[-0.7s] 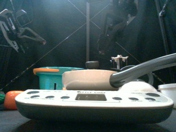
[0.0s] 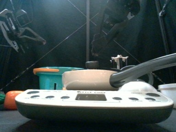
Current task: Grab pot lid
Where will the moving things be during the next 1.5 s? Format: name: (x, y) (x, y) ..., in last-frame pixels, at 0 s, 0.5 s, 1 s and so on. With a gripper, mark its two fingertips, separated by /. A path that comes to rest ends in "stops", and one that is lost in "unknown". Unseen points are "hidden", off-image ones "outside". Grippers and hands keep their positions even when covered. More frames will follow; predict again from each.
right gripper: (96, 56)/(93, 54) (96, 69)/(93, 65) (93, 68)/(91, 66) (93, 65)/(91, 63)

